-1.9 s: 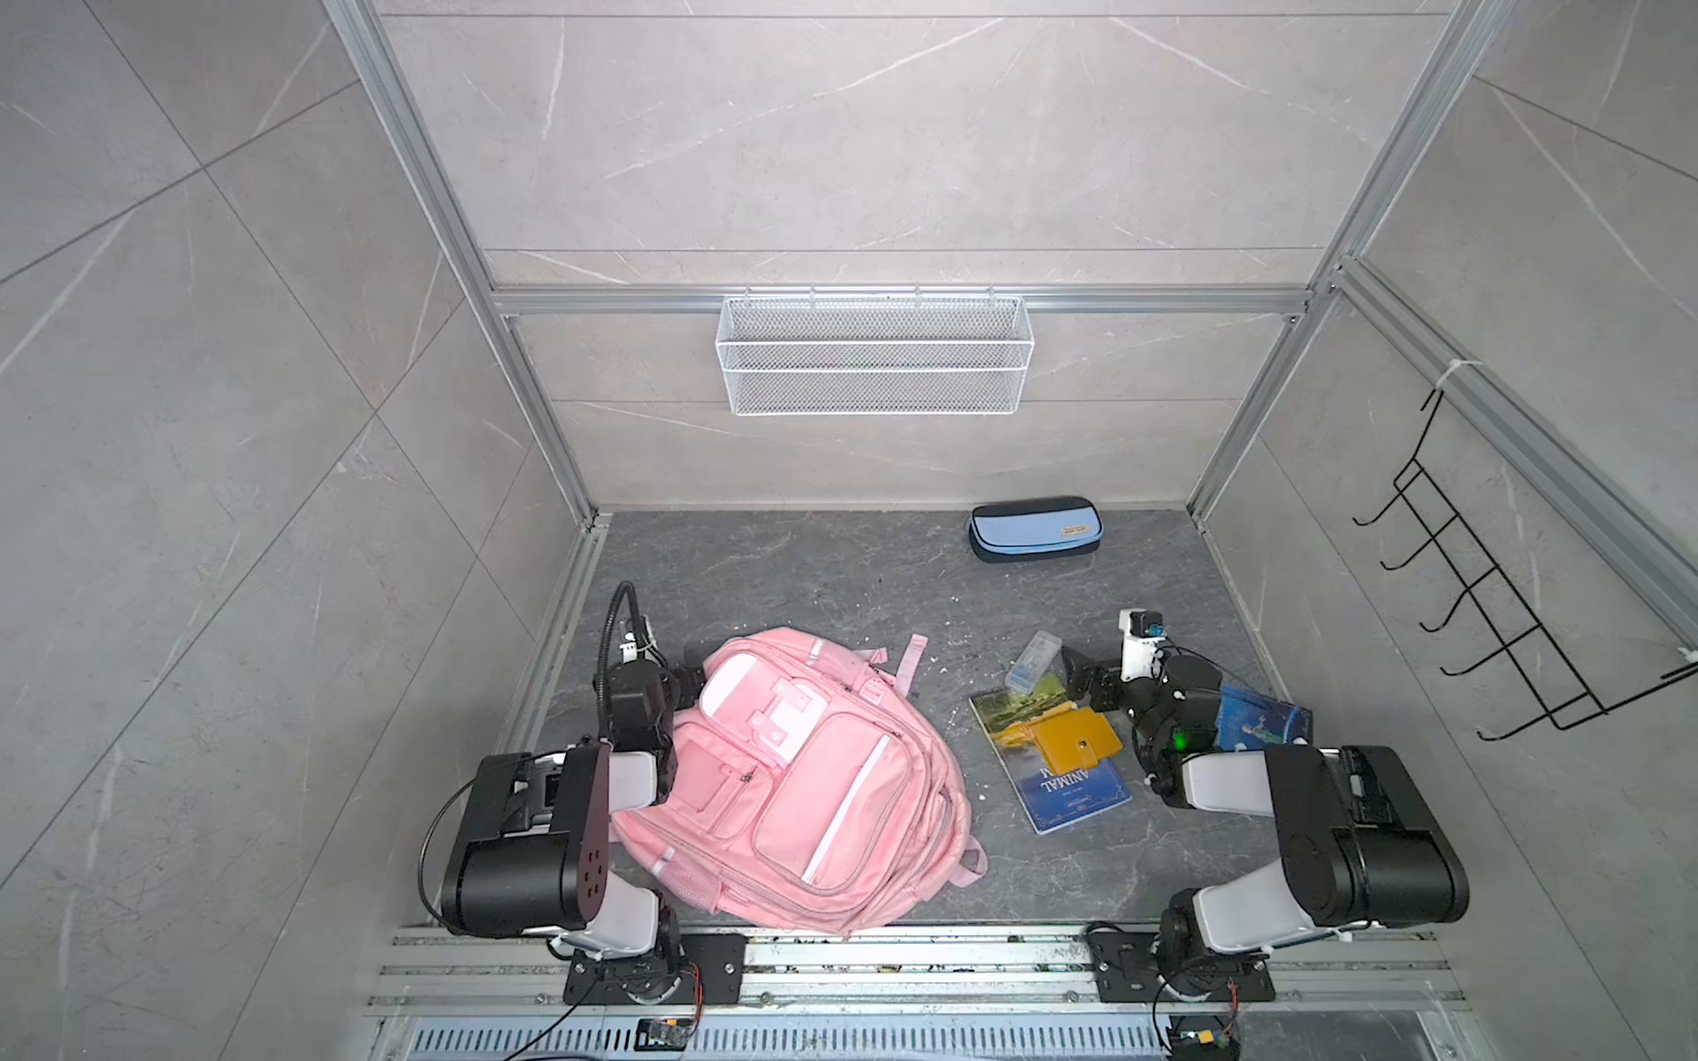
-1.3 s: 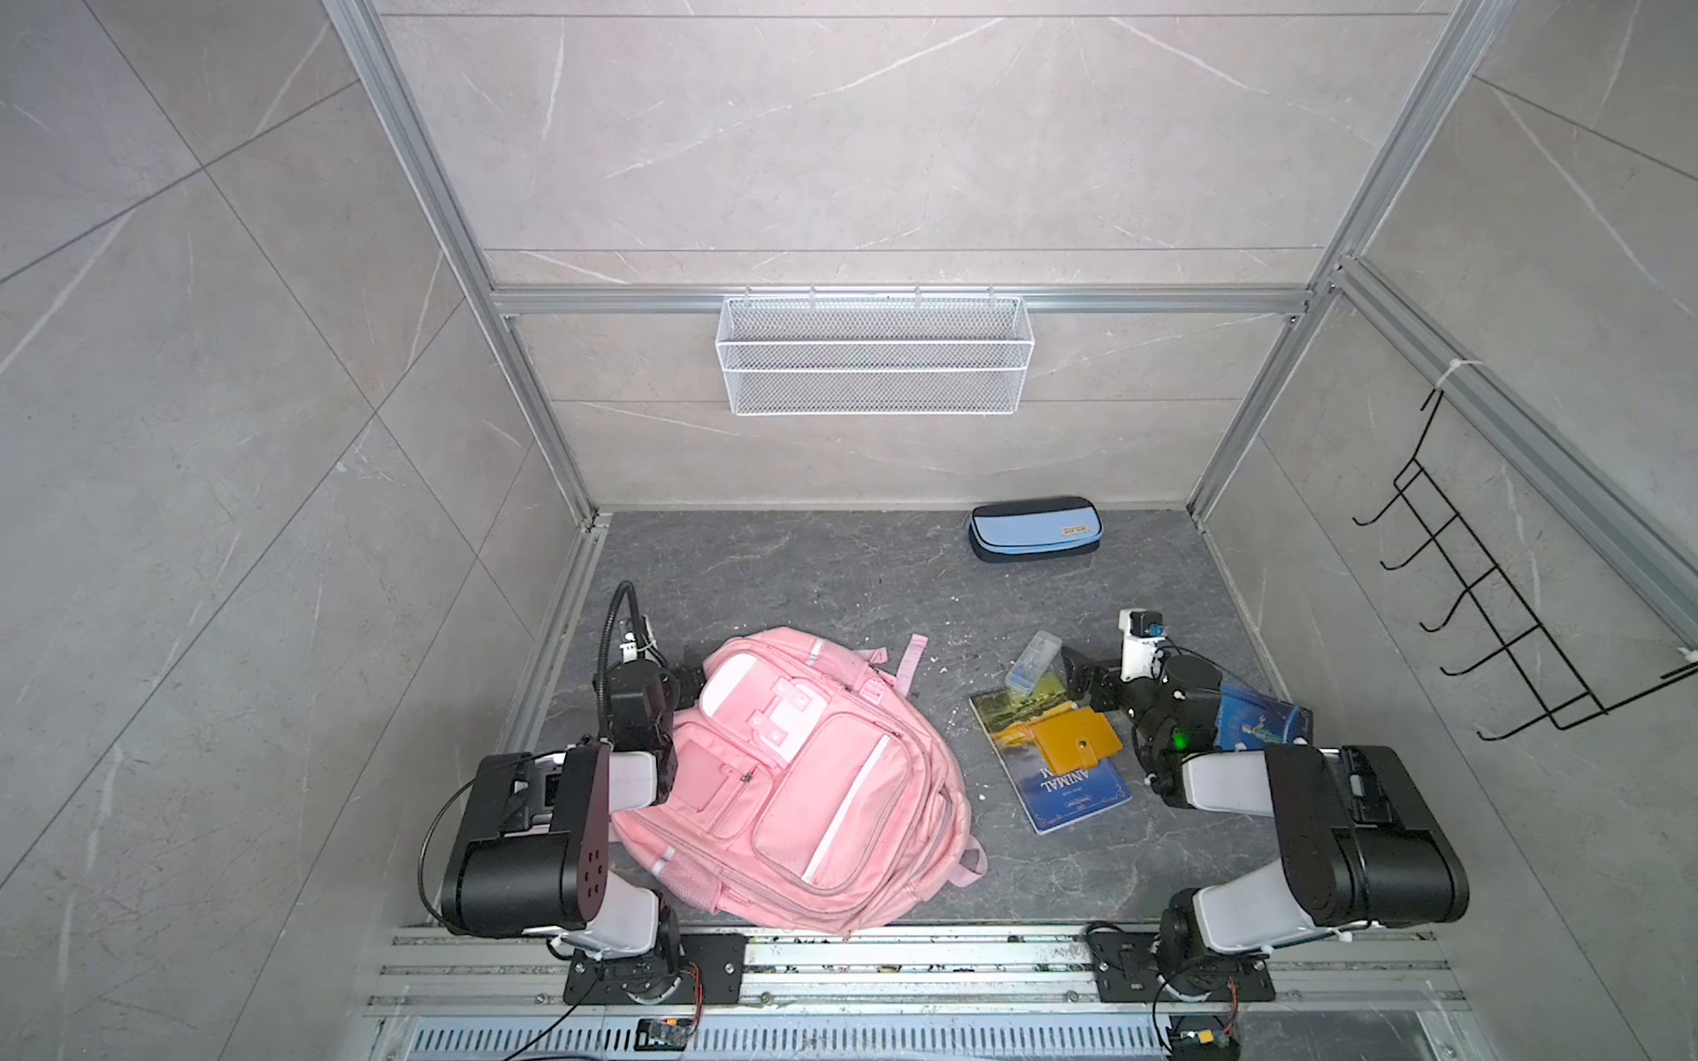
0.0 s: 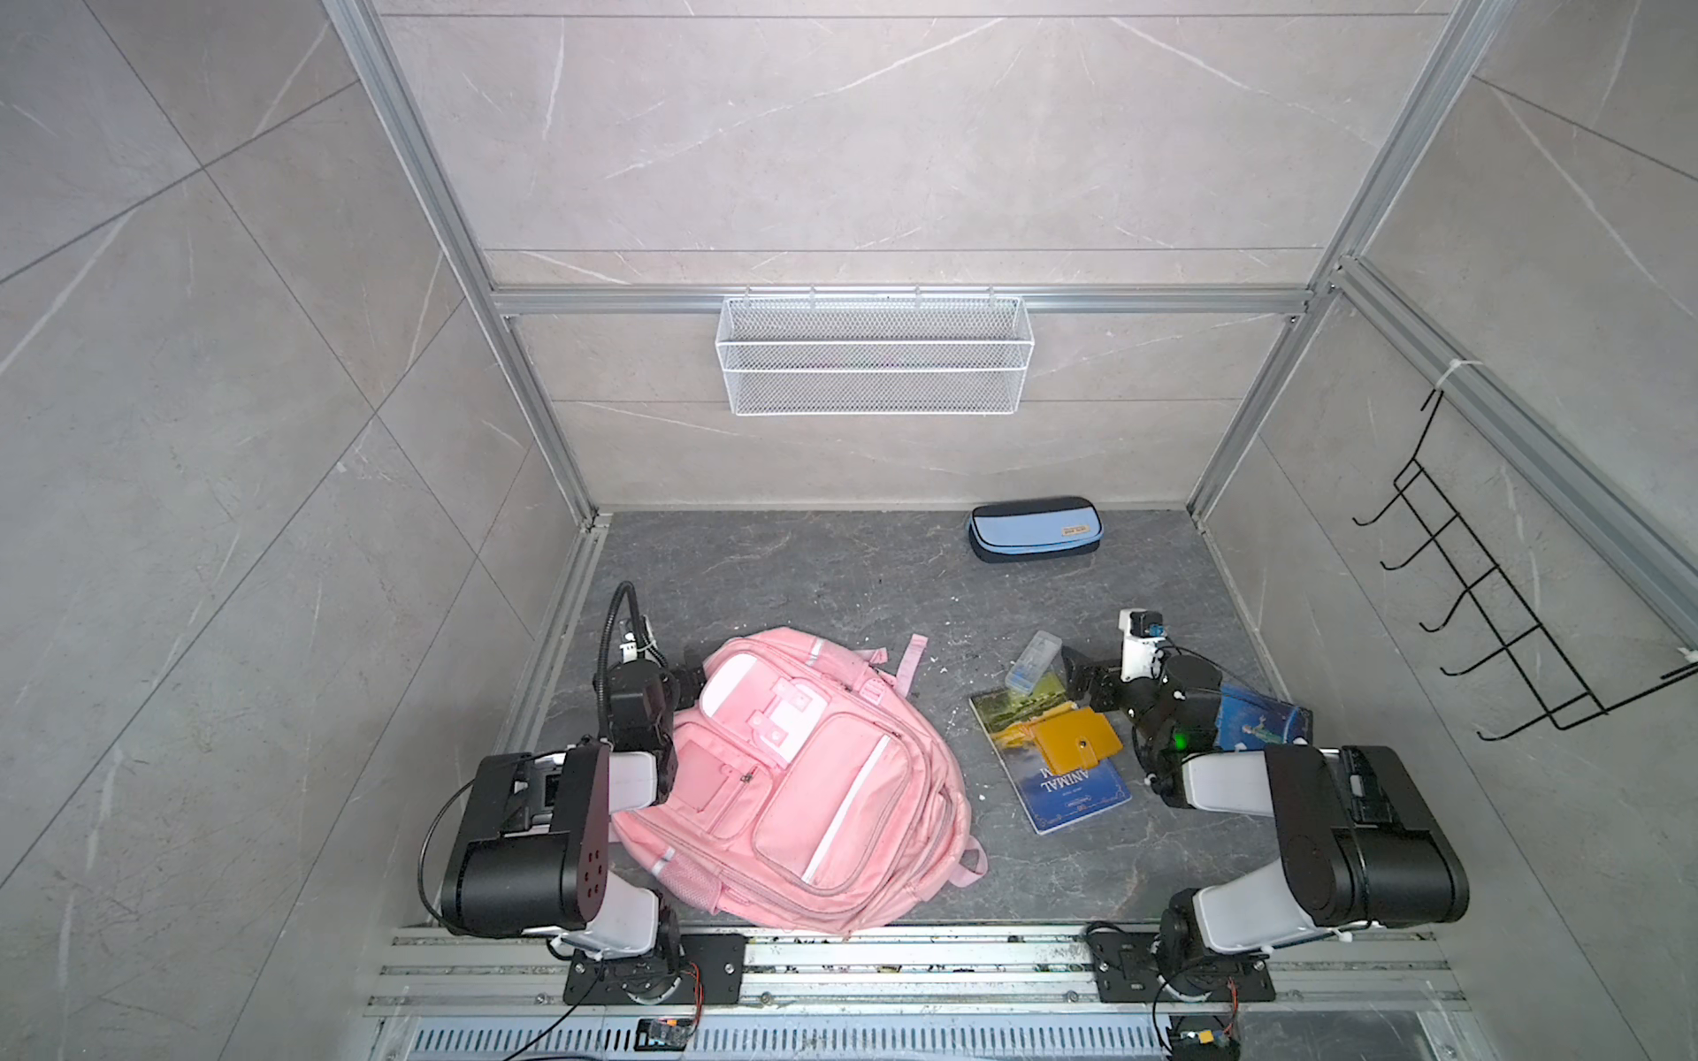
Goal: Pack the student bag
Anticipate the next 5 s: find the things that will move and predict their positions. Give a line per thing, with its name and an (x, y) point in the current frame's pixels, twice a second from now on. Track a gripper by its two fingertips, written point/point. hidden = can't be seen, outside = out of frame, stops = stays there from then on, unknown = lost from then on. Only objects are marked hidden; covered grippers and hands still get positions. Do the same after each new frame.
pink backpack: (799, 780) (799, 780) (799, 780) (799, 780) (799, 778) (794, 742) (788, 717) (783, 719) (778, 720) stops
robot's left gripper: (626, 661)/(689, 647) (618, 651)/(684, 635) (699, 693)/(758, 664) (742, 820)/(798, 782) (756, 796)/(804, 752) (759, 702)/(803, 662) (765, 672)/(825, 646) (852, 665)/(913, 659) (838, 688)/(893, 688) (862, 712)/(879, 711) (854, 697)/(854, 697)
robot's right gripper: (1064, 649)/(1120, 644) (1092, 590)/(1152, 599) (981, 637)/(1037, 648) (913, 715)/(966, 723) (898, 731)/(929, 735) (893, 697)/(895, 697) (881, 702)/(893, 703) (996, 604)/(1025, 620) (1002, 612)/(1037, 630) (1001, 610)/(1037, 627) (988, 626)/(1024, 633)

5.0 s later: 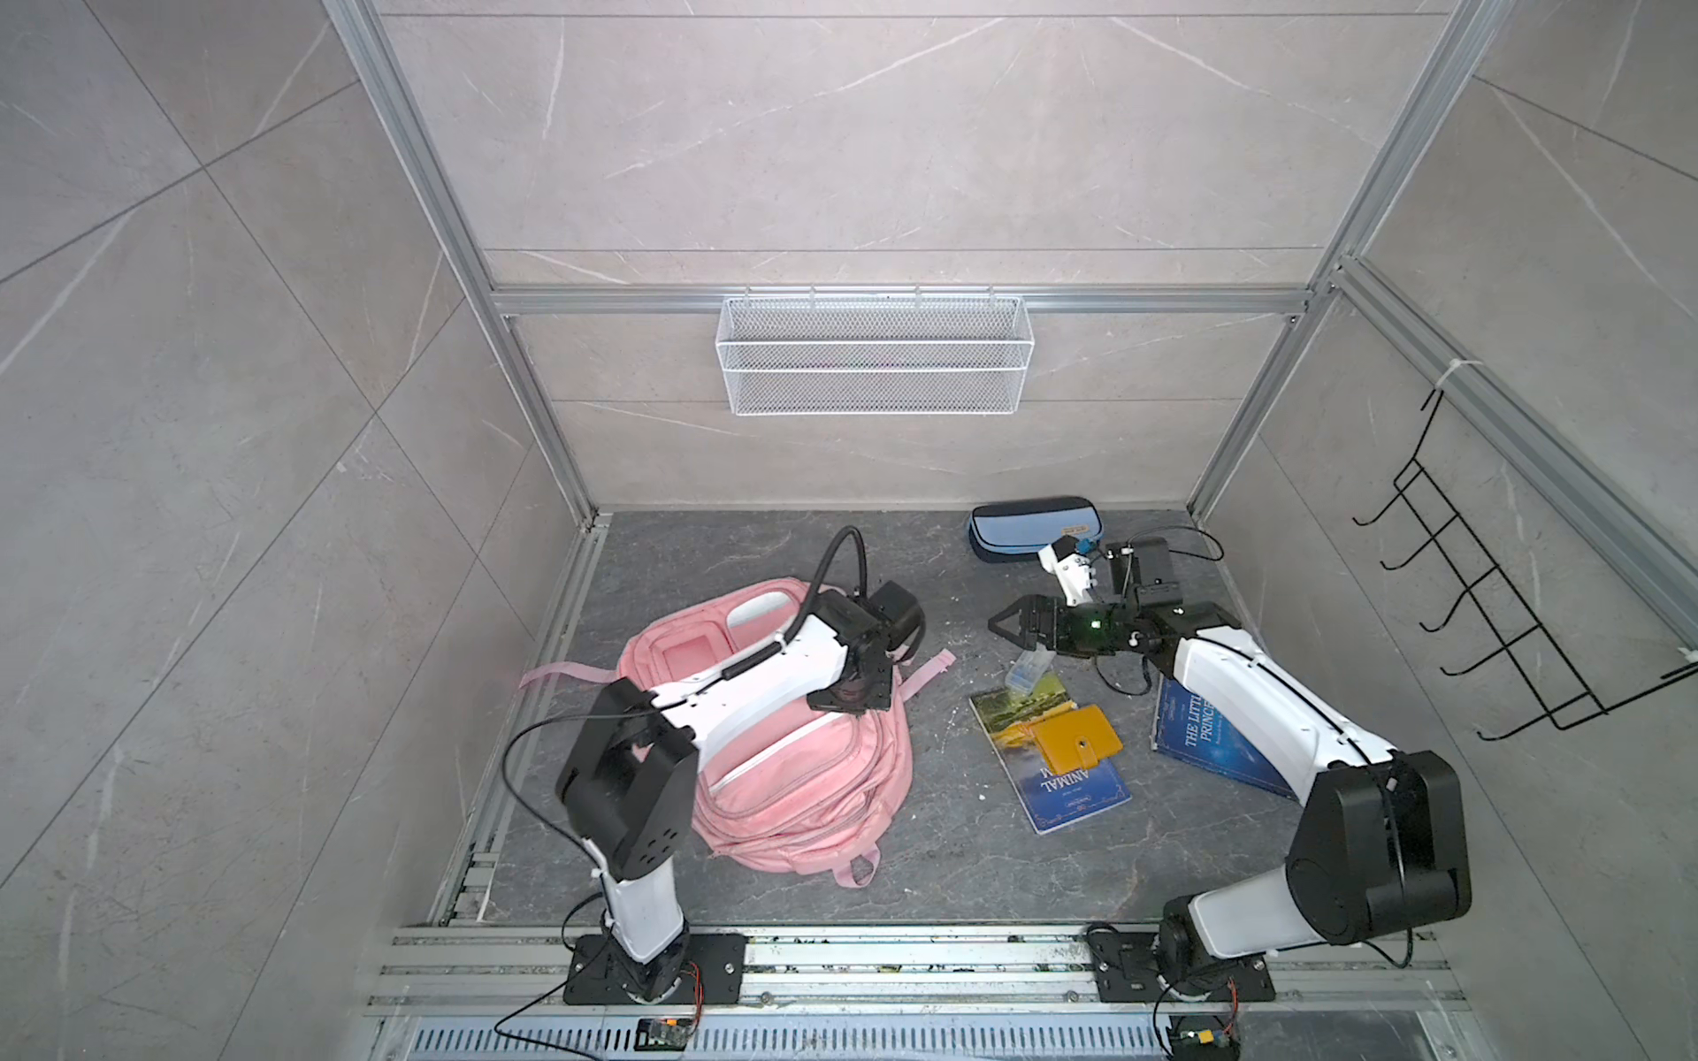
pink backpack: (769, 724) (801, 719) (801, 727) (801, 736) (801, 736) (800, 735) (799, 729) (806, 710) (830, 721) stops
robot's left gripper: (854, 697)/(854, 697) (831, 672)/(831, 672) (837, 677)/(837, 677) (838, 645)/(838, 645) (846, 719)/(894, 735) (829, 739)/(867, 751) (848, 742)/(849, 742) (819, 689)/(820, 690) (832, 686)/(834, 686) stops
robot's right gripper: (988, 626)/(1025, 633) (954, 664)/(974, 660) (946, 708)/(956, 702) (947, 726)/(954, 723) (973, 687)/(1010, 693) (986, 677)/(1025, 688) (983, 682)/(1021, 688) (946, 705)/(965, 697) (936, 715)/(945, 706) (946, 737)/(960, 722) (937, 734)/(959, 713)

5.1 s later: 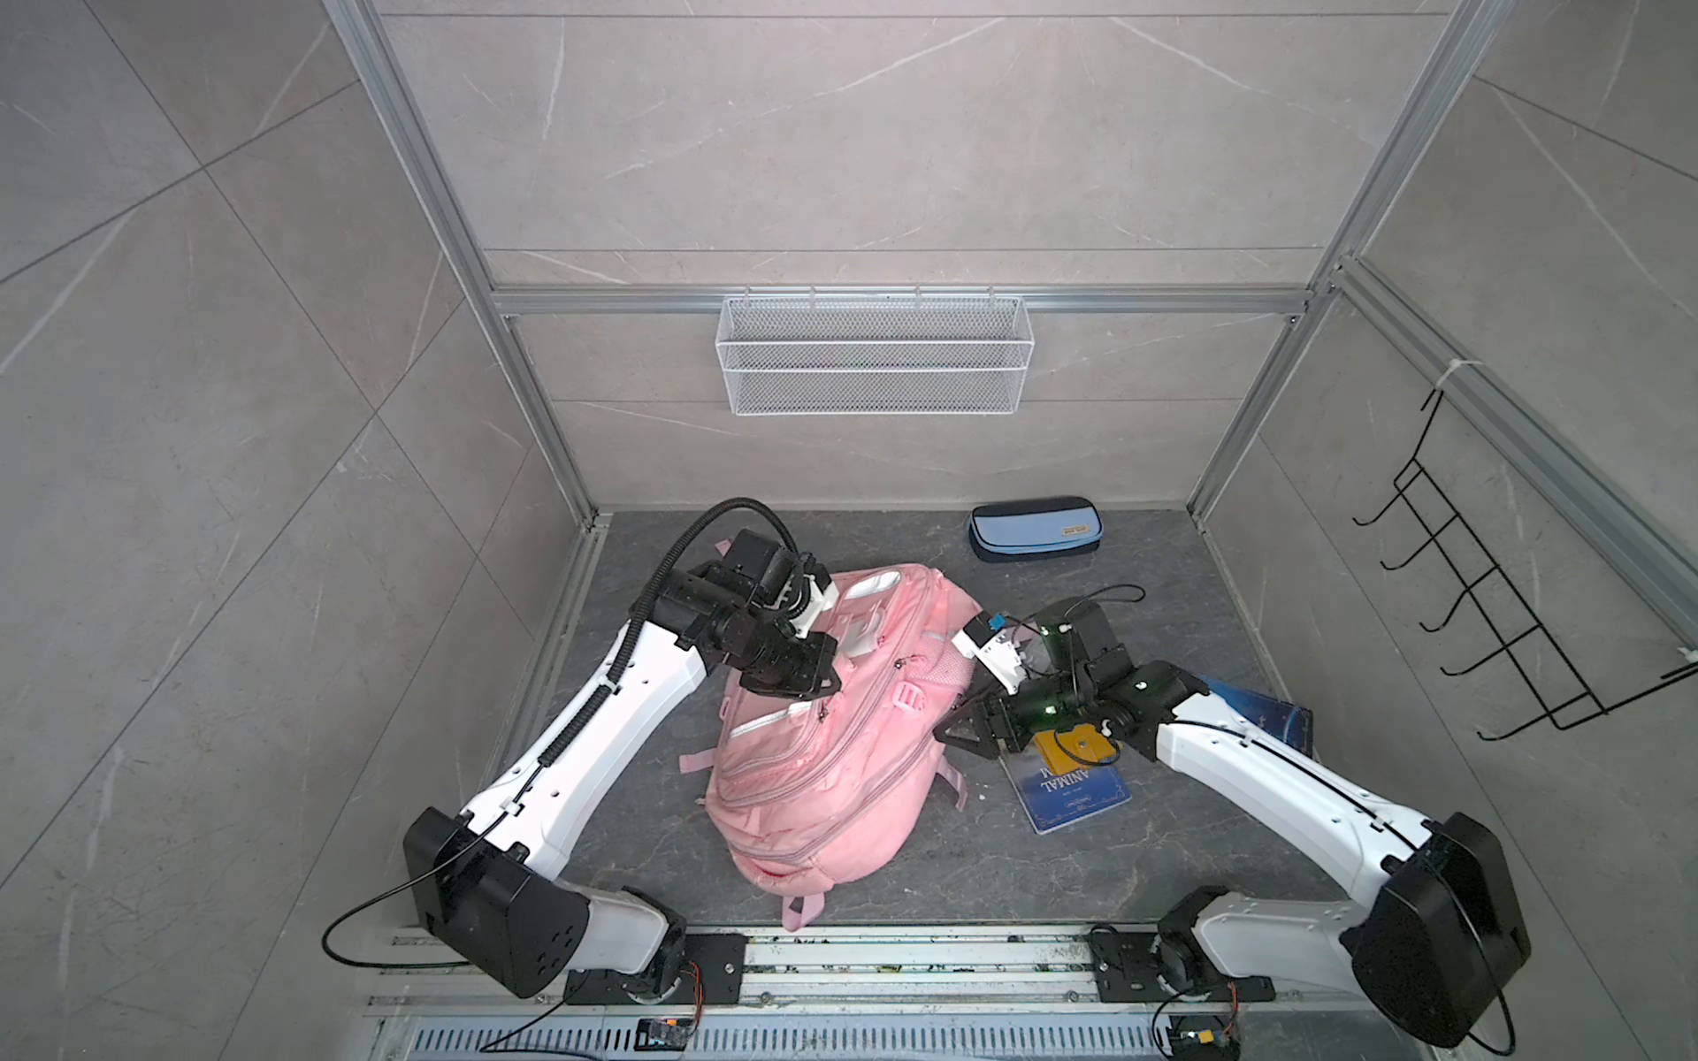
pink backpack: (838, 721) (843, 720) (846, 724) (846, 724) (844, 721) (849, 702) (853, 683) stops
robot's left gripper: (840, 686)/(841, 686) (841, 685)/(842, 685) (842, 686)/(843, 686) (841, 685)/(842, 685) (840, 684)/(841, 684) (842, 675)/(843, 675) (857, 632)/(858, 631) (848, 625)/(851, 623) (846, 684)/(904, 700) (855, 702)/(902, 741) (879, 705)/(880, 705)
robot's right gripper: (935, 734)/(956, 714) (938, 727)/(945, 718) (950, 735)/(954, 731) (954, 734)/(956, 732) (963, 741)/(967, 736) (976, 725)/(978, 723) (953, 744)/(955, 741) (914, 764)/(915, 761) (967, 729)/(969, 728) stops

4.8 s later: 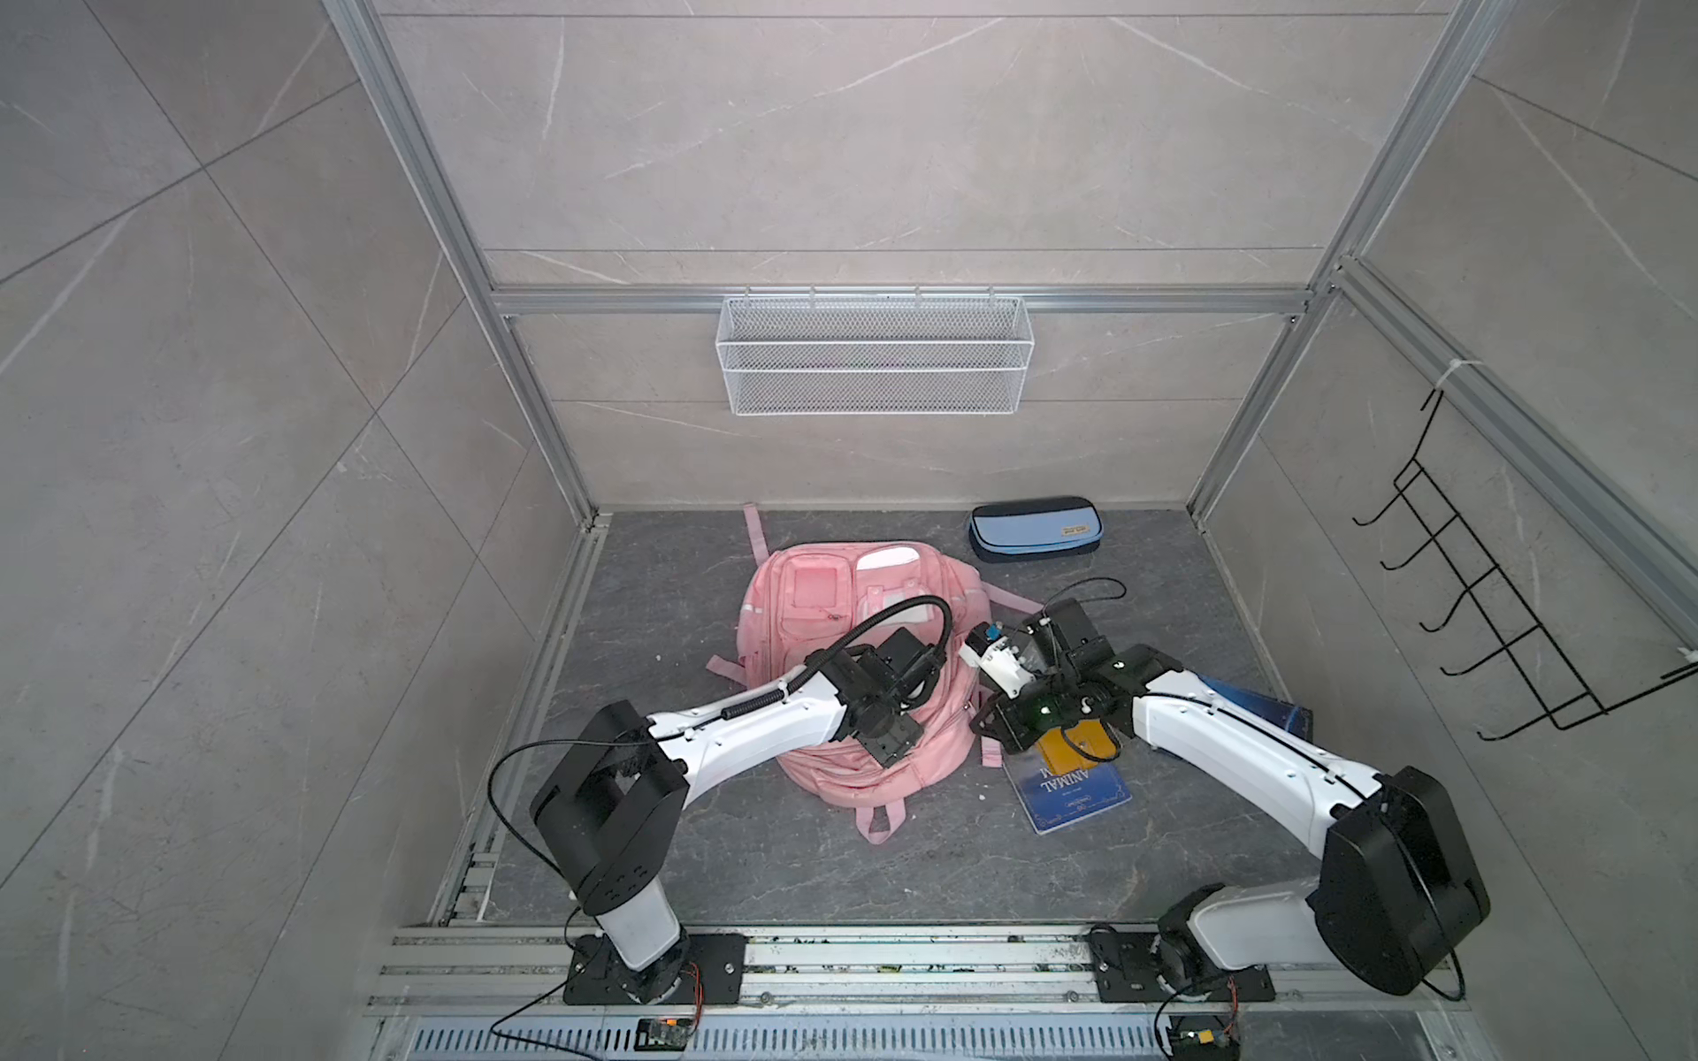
pink backpack: (860, 668) (837, 685) (815, 701) (822, 691) (840, 671) (859, 651) (881, 632) (847, 662) (790, 707) stops
robot's left gripper: (867, 701)/(900, 734) (866, 681)/(869, 682) (868, 687)/(872, 686) (876, 642)/(879, 640) (877, 599)/(878, 596) (871, 552)/(873, 549) (890, 517)/(891, 513) (839, 553)/(840, 550) (847, 619)/(849, 617) (856, 629)/(858, 627) (855, 634)/(858, 633)
robot's right gripper: (972, 728)/(974, 726) (969, 719)/(971, 717) (933, 738)/(935, 735) (935, 744)/(937, 741) (918, 757)/(920, 755) (910, 765)/(911, 763) (887, 766)/(888, 764) (919, 743)/(940, 719) (1033, 701)/(1069, 711) (1023, 735)/(1061, 757) (1014, 729)/(1051, 752)

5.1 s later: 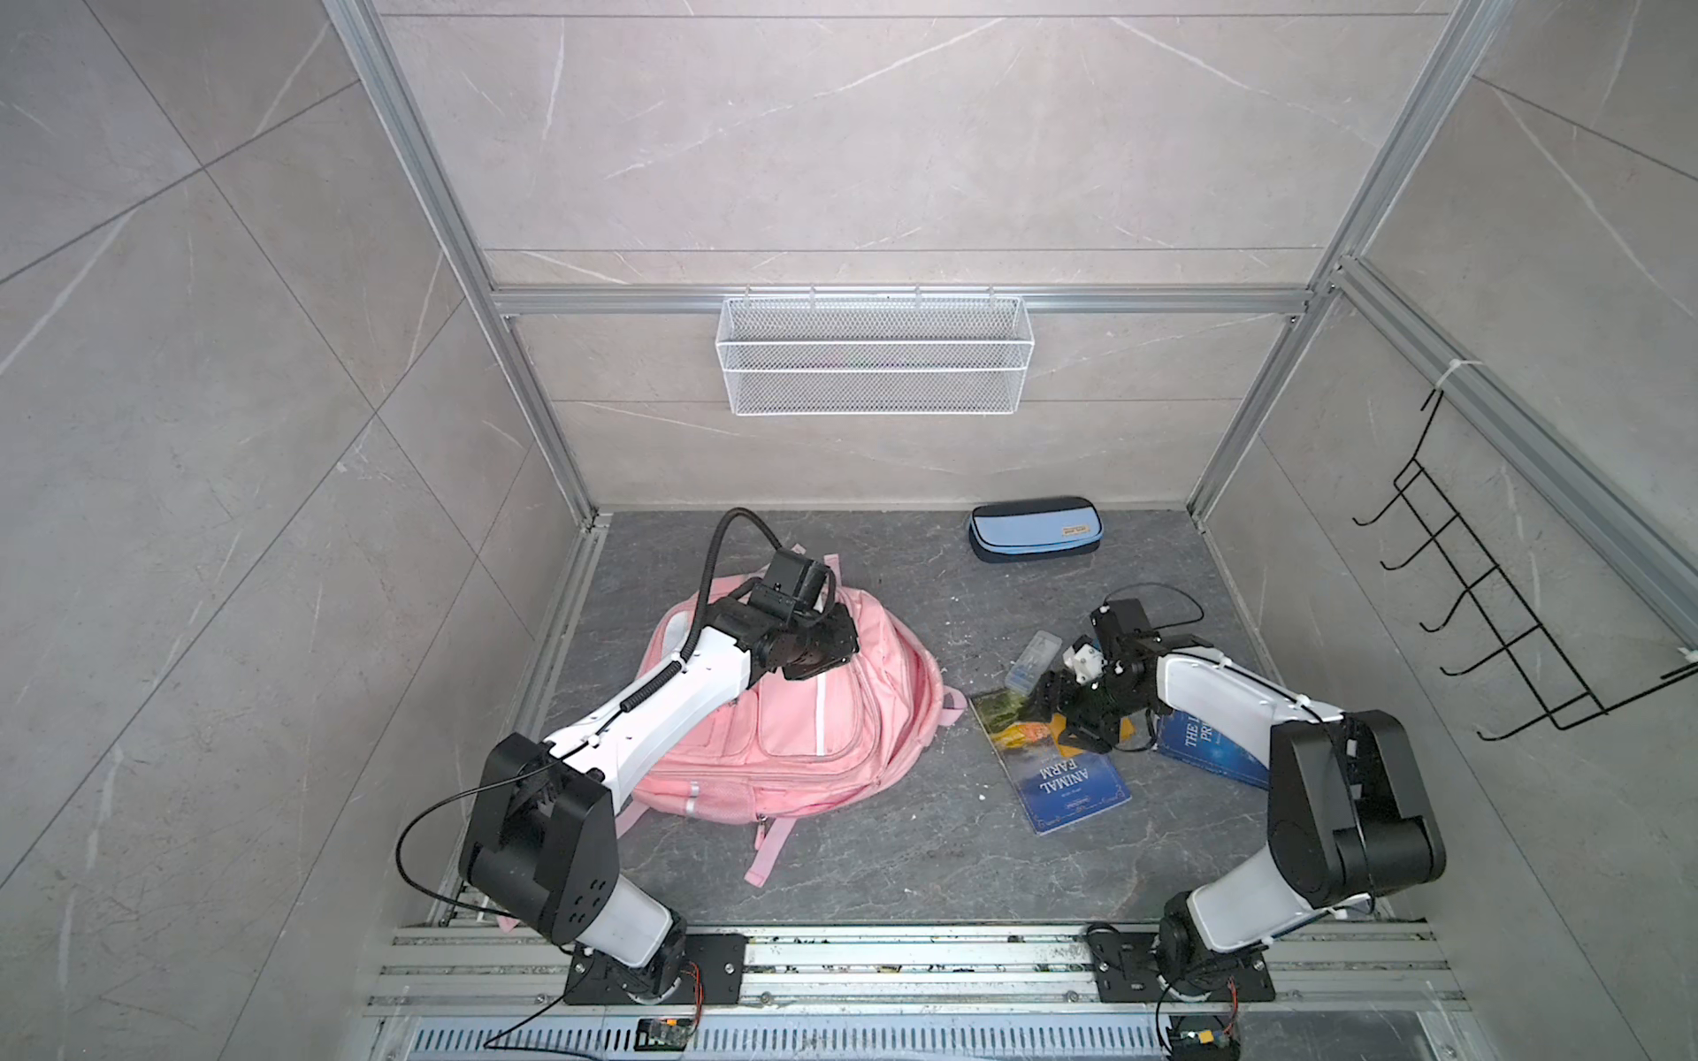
Animal Farm book: (1048, 751) (1048, 751) (1048, 751) (1048, 751) (1022, 751) (1003, 740) (1015, 709) (962, 710) (932, 746) (917, 749) (917, 735)
robot's left gripper: (854, 645)/(857, 643) (856, 671)/(914, 664) (945, 709)/(995, 704) (967, 726)/(1008, 719) (972, 726)/(995, 718) (968, 720)/(987, 714) (940, 689)/(988, 688) (898, 648)/(947, 668) (878, 652)/(927, 679) (892, 673)/(934, 696) (907, 688)/(933, 703)
robot's right gripper: (1021, 717)/(1058, 739) (1037, 689)/(1076, 706) (1061, 714)/(1103, 732) (1065, 731)/(1102, 755) (1033, 724)/(1060, 748) (1018, 724)/(1027, 733) (1040, 681)/(1044, 682) (972, 691)/(973, 688) (942, 736)/(943, 733) (931, 733)/(931, 729) (933, 717)/(933, 713)

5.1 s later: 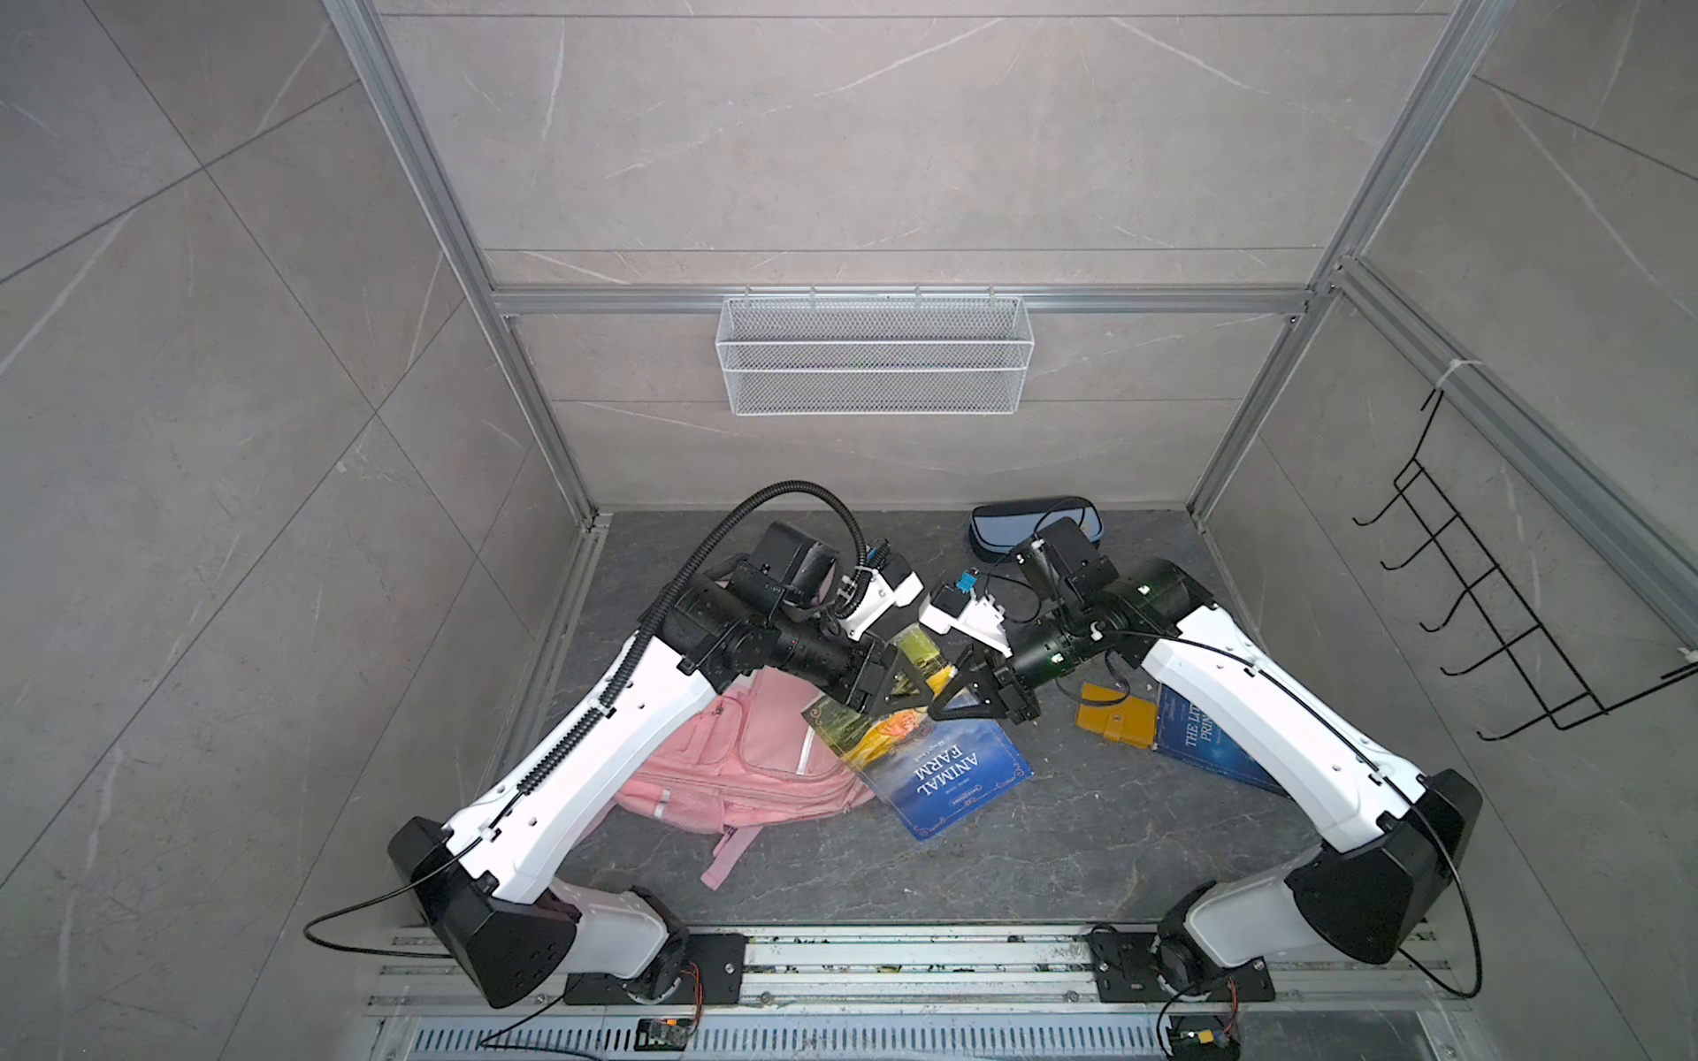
Animal Farm book: (918, 732) (920, 727) (941, 727) (934, 739) (934, 737) (905, 645) (931, 605) (955, 585) (1015, 619) (1027, 645) (1027, 650)
robot's left gripper: (907, 686)/(931, 701) (899, 669)/(926, 685) (870, 676)/(909, 698) (904, 685)/(921, 694) (908, 687)/(911, 688) (864, 610)/(866, 609) (874, 578)/(876, 578) (827, 585)/(869, 568) (843, 695)/(899, 698) (835, 700)/(864, 704) (833, 657)/(834, 657)
robot's right gripper: (931, 713)/(931, 708) (931, 708)/(931, 703) (955, 715)/(956, 710) (950, 725)/(950, 720) (947, 711)/(949, 692) (990, 644)/(998, 643) (978, 629)/(973, 630) (986, 612)/(986, 612) (1049, 638)/(1052, 640) (1055, 661)/(1059, 662) (1055, 668)/(1059, 670)

